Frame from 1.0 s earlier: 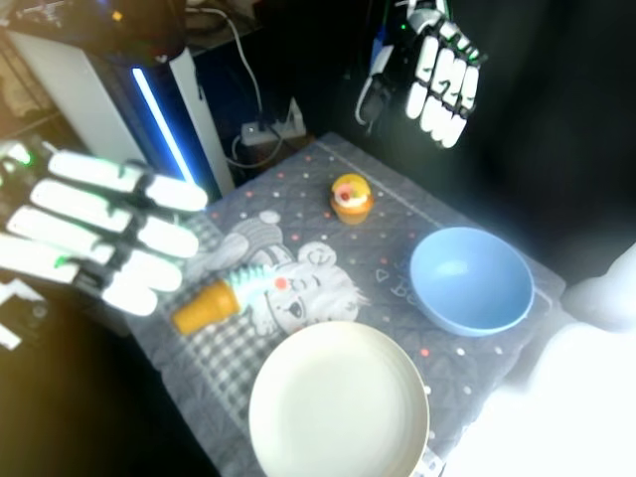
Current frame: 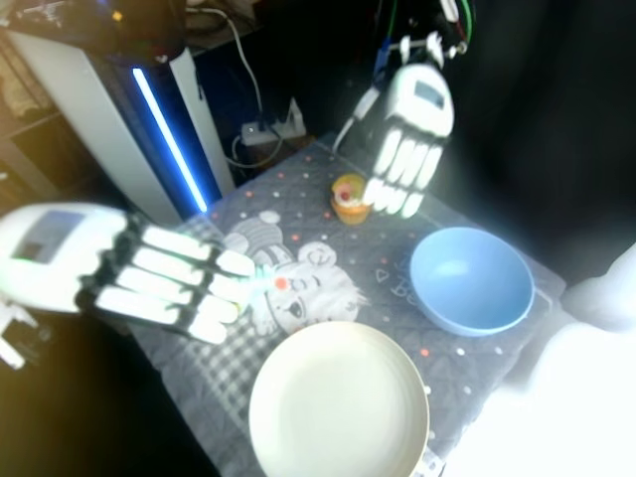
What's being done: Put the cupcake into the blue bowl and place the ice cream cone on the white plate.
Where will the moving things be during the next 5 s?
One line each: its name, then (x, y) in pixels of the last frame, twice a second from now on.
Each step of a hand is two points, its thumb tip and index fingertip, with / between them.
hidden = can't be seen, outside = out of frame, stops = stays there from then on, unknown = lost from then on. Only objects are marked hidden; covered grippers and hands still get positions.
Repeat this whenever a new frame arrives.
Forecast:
yellow-topped cupcake: (352, 199) (352, 199) (352, 199) hidden hidden hidden hidden (470, 156) (484, 191) (501, 210) (479, 268)
ice cream cone: (225, 299) (225, 299) (225, 299) (225, 299) (224, 298) (223, 296) (232, 295) (279, 297) (307, 347) (316, 375) (315, 372)
left robot hand: (179, 254)/(254, 267) (202, 257)/(273, 276) (217, 257)/(283, 278) (223, 259)/(280, 281) (222, 264)/(269, 284) (217, 271)/(256, 286) (219, 276)/(254, 287) (251, 272)/(295, 286) (287, 319)/(335, 343) (307, 346)/(355, 377) (304, 342)/(361, 377)
right robot hand: (334, 151)/(367, 203) (327, 151)/(356, 210) (319, 151)/(343, 216) (313, 156)/(333, 222) (316, 161)/(333, 217) (327, 167)/(340, 206) (346, 171)/(358, 194) (401, 164)/(422, 177) (435, 202)/(464, 216) (451, 230)/(479, 243) (454, 235)/(501, 281)

